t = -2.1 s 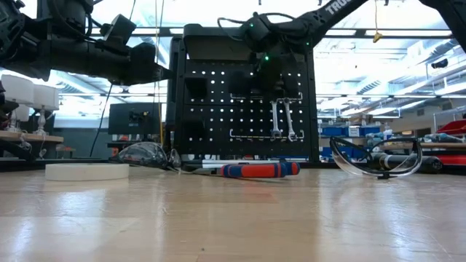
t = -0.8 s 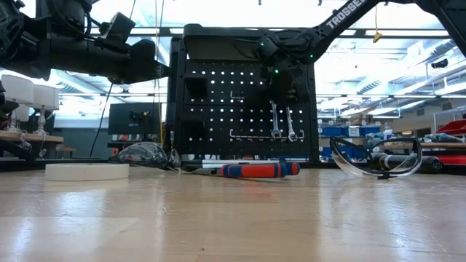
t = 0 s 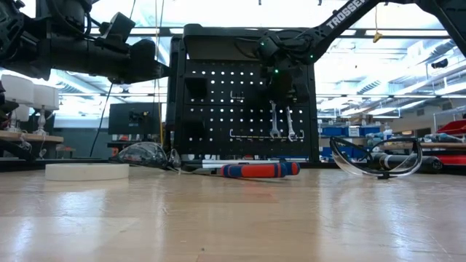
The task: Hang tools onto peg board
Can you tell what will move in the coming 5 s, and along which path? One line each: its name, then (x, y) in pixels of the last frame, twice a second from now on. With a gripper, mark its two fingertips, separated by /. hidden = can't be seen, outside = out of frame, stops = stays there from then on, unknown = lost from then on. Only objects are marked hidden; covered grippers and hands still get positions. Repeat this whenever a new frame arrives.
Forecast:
small silver wrench: (275, 119) (272, 119) (274, 119) (276, 119) (277, 118) (278, 117) (280, 114) (280, 113) (281, 111) (282, 110) (283, 106)
robot's right gripper: (265, 110)/(276, 109) (267, 111)/(275, 111) (270, 112)/(275, 111) (271, 112)/(274, 112) (271, 113)/(275, 112) (272, 110)/(276, 110) (273, 106)/(278, 106) (274, 106)/(278, 105) (274, 104)/(278, 103) (275, 105)/(279, 104) (278, 98)/(282, 97)

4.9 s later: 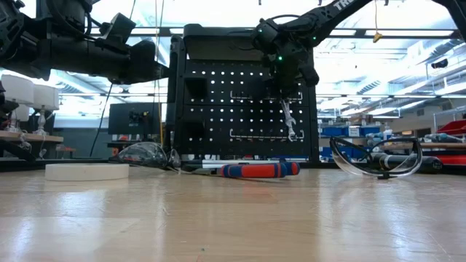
small silver wrench: (284, 106) (280, 103) (293, 131) (321, 169) (325, 173) stops
robot's right gripper: (277, 100)/(281, 99) (270, 96)/(275, 95) (273, 128)/(275, 129) (302, 162)/(305, 162) (277, 139)/(283, 136) (279, 122)/(291, 120) (284, 112)/(297, 107) (273, 114)/(293, 111) (274, 110)/(294, 110) (278, 108)/(295, 109) (281, 111)/(289, 111)

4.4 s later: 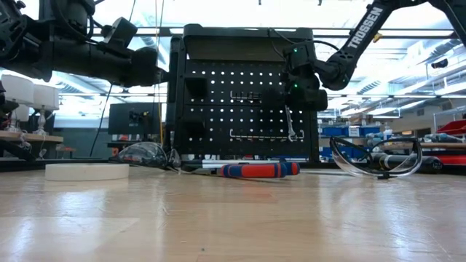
large silver wrench: (289, 120) (289, 120) (288, 119) (288, 117) (288, 115) (289, 114) (289, 113) (288, 114) (288, 120) (303, 144) (318, 167)
robot's right gripper: (277, 108)/(295, 109) (281, 111)/(290, 111) (284, 112)/(287, 112) (284, 112)/(287, 112) (283, 104)/(287, 105) (284, 105)/(288, 106) (285, 104)/(289, 104) (283, 105)/(287, 104) (280, 111)/(284, 110) (284, 142)/(287, 143) (302, 163)/(307, 165)

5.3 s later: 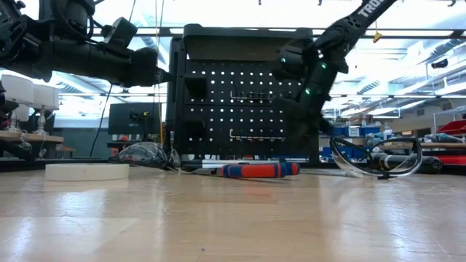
robot's right gripper: (287, 153)/(295, 156) (252, 89)/(256, 82) (256, 97)/(264, 83) (261, 101)/(270, 89) (262, 105)/(271, 95) (259, 103)/(267, 94) (264, 104)/(272, 94) (265, 105)/(271, 96) (255, 100)/(261, 91) (253, 96)/(258, 86) (255, 97)/(262, 88)

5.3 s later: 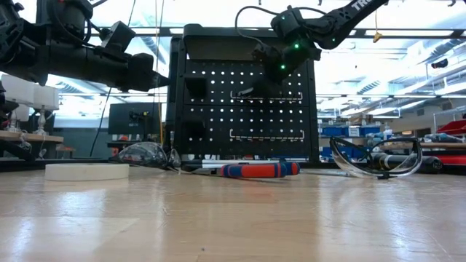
robot's right gripper: (250, 95)/(257, 88) (247, 93)/(253, 85) (250, 98)/(257, 89) (243, 96)/(250, 87) (245, 93)/(253, 84) (245, 96)/(252, 88) (240, 93)/(247, 86) (238, 90)/(246, 83) (241, 90)/(248, 83) stops

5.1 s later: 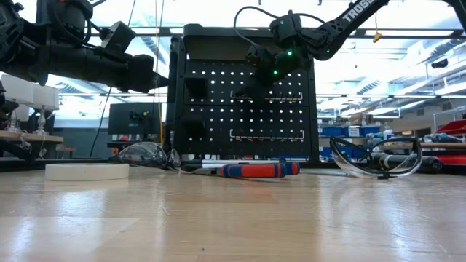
black bit holder: (245, 95) (245, 95) (245, 95) (245, 95) (245, 95) (245, 95) (245, 95) (245, 95) (244, 92) (245, 79) (251, 104)
robot's right gripper: (243, 89)/(246, 86) (245, 88)/(245, 87) (245, 88)/(245, 87) (243, 85)/(244, 84) (244, 81)/(245, 78) (241, 94)/(246, 83) (239, 96)/(244, 86) (242, 91)/(243, 87) (243, 88)/(244, 85) (246, 76)/(247, 73) (253, 94)/(253, 95)

